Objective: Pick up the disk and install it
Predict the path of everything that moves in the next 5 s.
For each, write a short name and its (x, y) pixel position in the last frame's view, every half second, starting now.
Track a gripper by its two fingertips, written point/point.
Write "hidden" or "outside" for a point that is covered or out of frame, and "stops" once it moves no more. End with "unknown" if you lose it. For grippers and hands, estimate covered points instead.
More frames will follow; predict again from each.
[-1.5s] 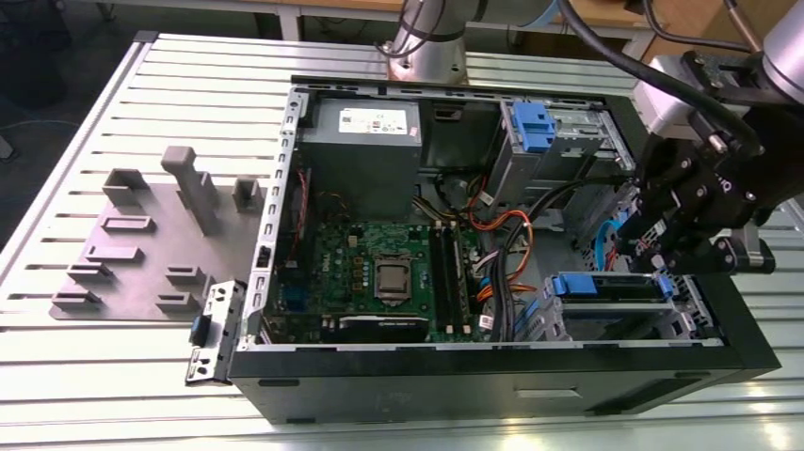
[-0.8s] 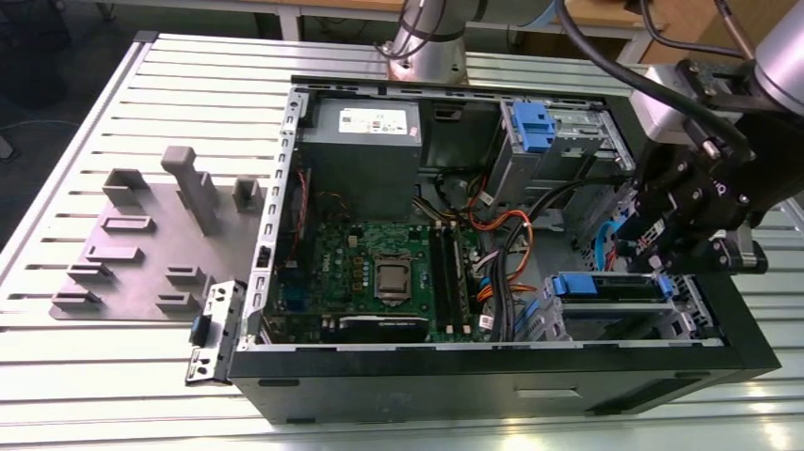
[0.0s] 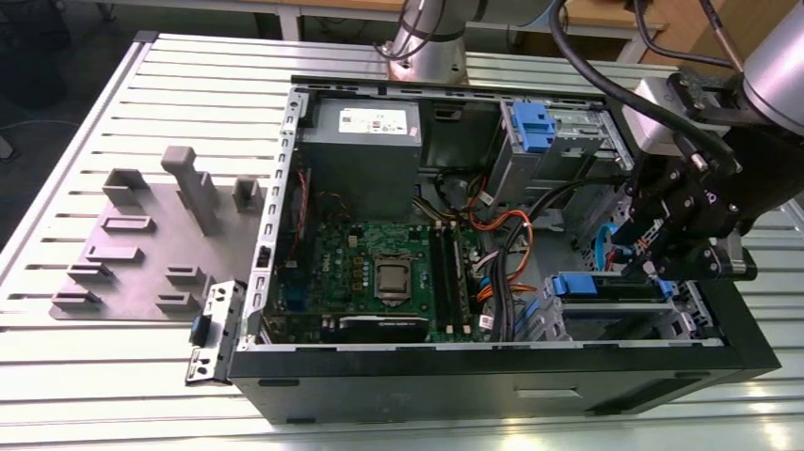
gripper: (625, 243)/(637, 274) (625, 244)/(636, 274) (628, 251)/(633, 266) (629, 256)/(631, 262) (629, 257)/(632, 263) (630, 262)/(632, 268) (630, 264)/(632, 270) stops

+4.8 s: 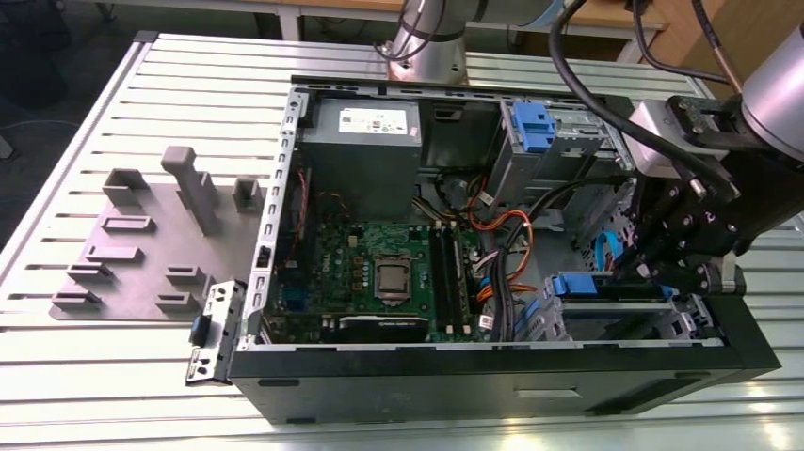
gripper: (629, 269)/(631, 275) (629, 270)/(631, 276) (628, 271)/(630, 277) (627, 272)/(629, 277) (627, 272)/(629, 278) (626, 273)/(628, 279) (626, 273)/(628, 279) (625, 272)/(628, 281) (625, 269)/(629, 282) (631, 262)/(636, 276) (642, 252)/(647, 265)

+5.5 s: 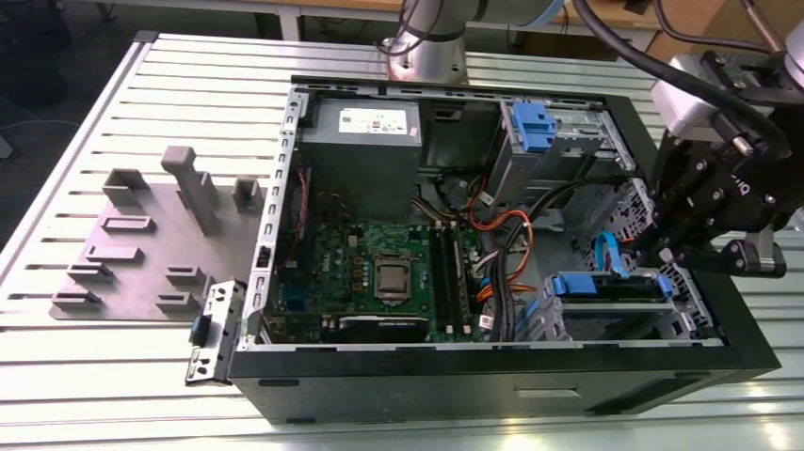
gripper: (646, 249)/(651, 262) (652, 249)/(658, 262) (654, 249)/(659, 262) (654, 249)/(659, 262) (653, 247)/(660, 264) (652, 242)/(663, 269) (655, 242)/(666, 269) (660, 245)/(672, 272) (656, 246)/(667, 272) stops

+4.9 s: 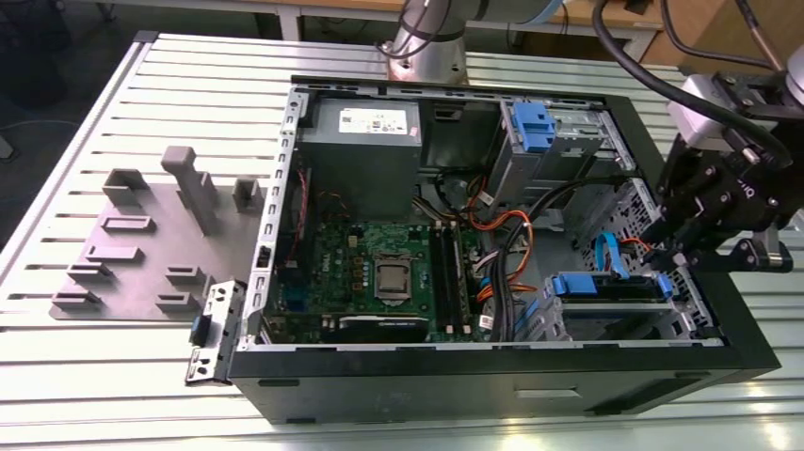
gripper: (655, 241)/(665, 266) (653, 243)/(663, 268) (652, 244)/(662, 268) (652, 245)/(661, 267) (655, 253)/(658, 259) (655, 253)/(658, 259) (660, 248)/(662, 254) (660, 247)/(662, 252) (653, 248)/(656, 254) (654, 253)/(657, 259) (656, 259)/(658, 265)

